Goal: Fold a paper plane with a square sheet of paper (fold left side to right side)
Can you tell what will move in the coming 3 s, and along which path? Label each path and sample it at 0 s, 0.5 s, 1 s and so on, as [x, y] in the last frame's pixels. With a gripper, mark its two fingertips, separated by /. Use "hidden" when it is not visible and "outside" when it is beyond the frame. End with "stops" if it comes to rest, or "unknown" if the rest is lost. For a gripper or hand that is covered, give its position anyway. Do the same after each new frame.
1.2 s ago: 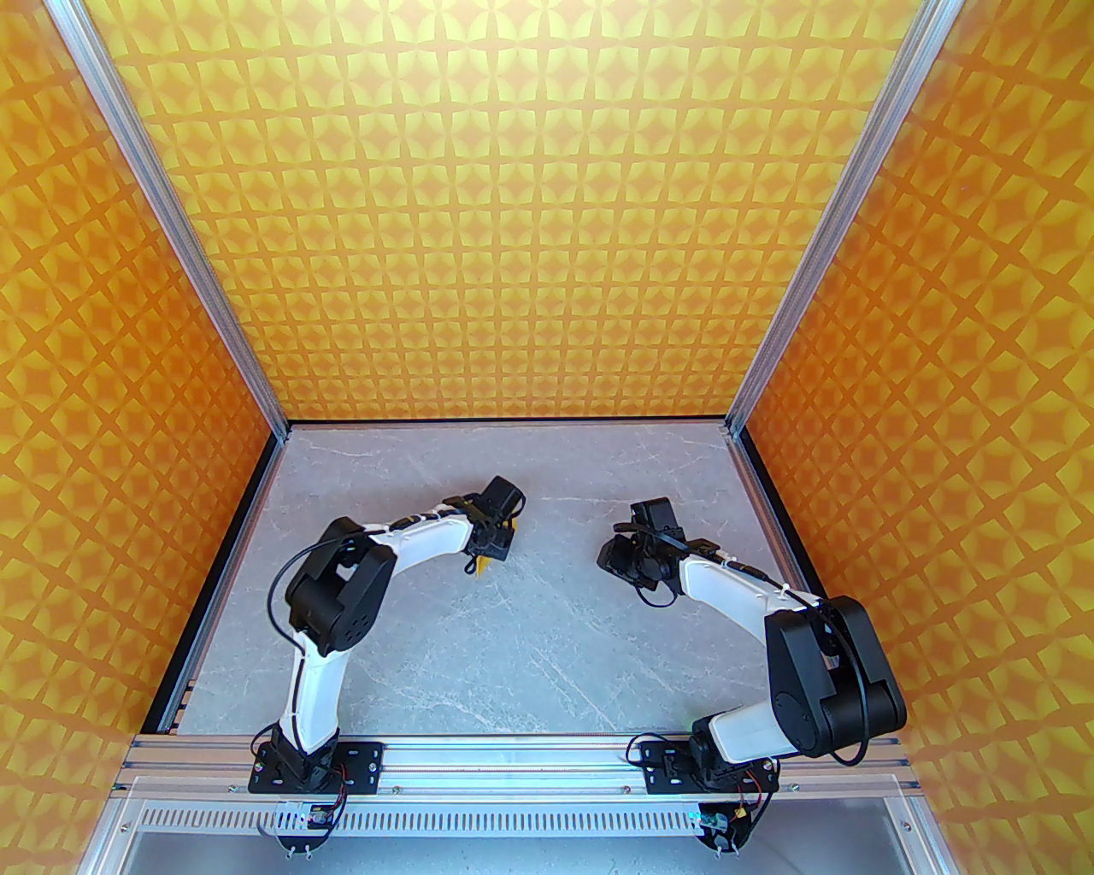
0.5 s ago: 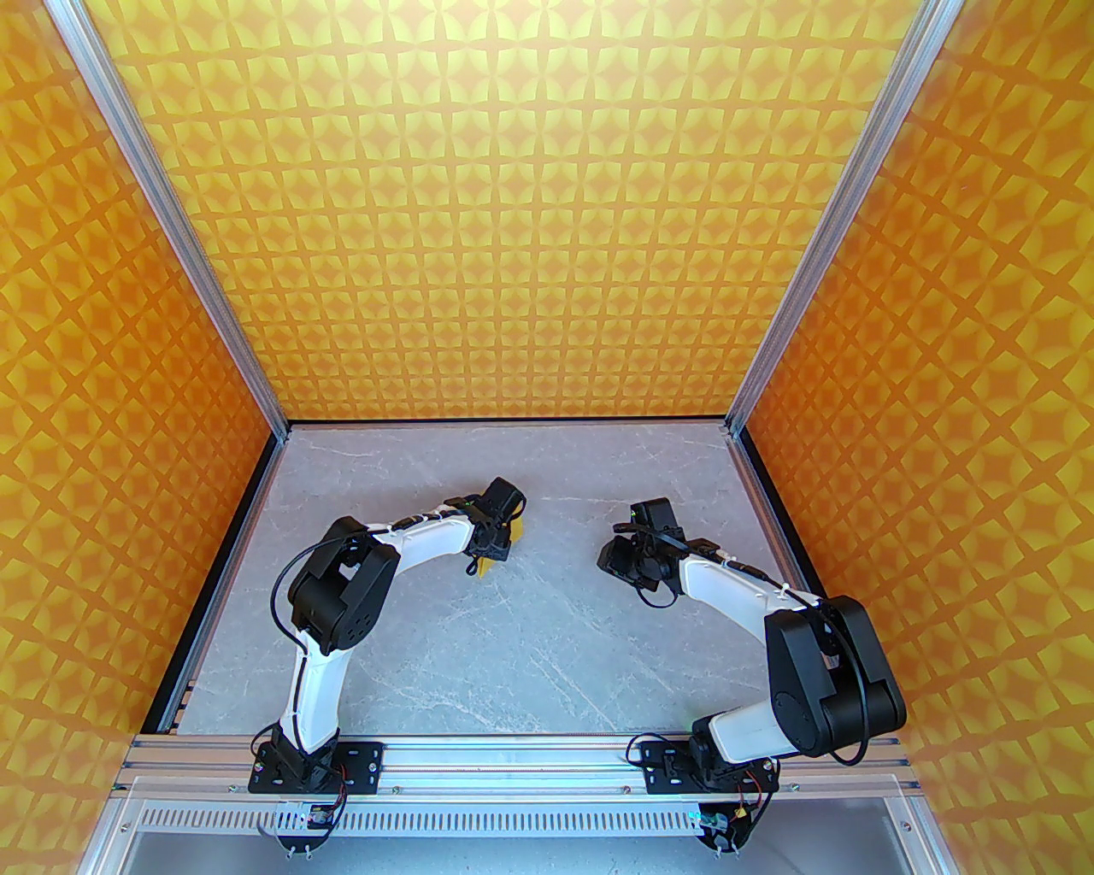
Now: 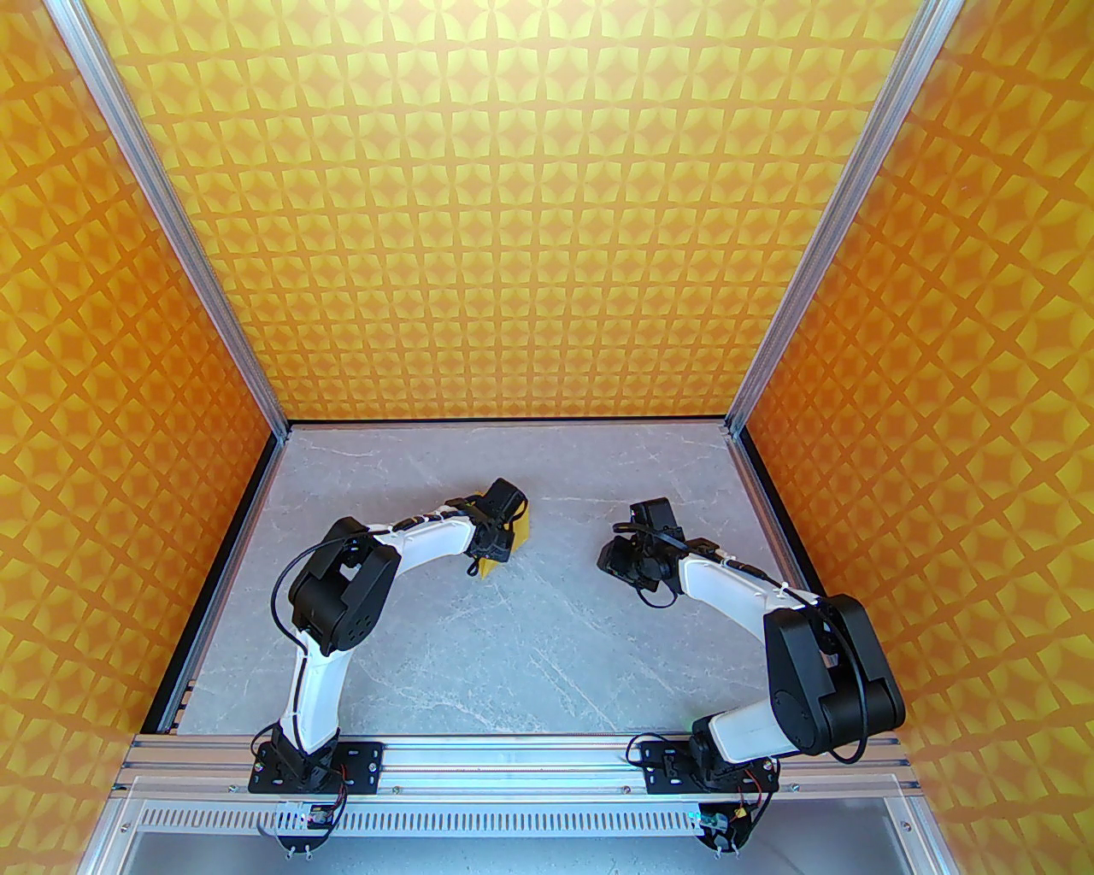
left gripper: [491, 542]/[484, 533] [503, 543]/[472, 509] [487, 518]/[424, 481] [385, 509]/[318, 501] [359, 527]/[294, 540] [358, 518]/[291, 529] [361, 516]/[294, 526]
right gripper: [605, 561]/[651, 545] [600, 552]/[650, 537] [612, 532]/[669, 518] [645, 533]/[709, 533] [634, 529]/[701, 534] [634, 519]/[701, 523] [634, 516]/[701, 521]

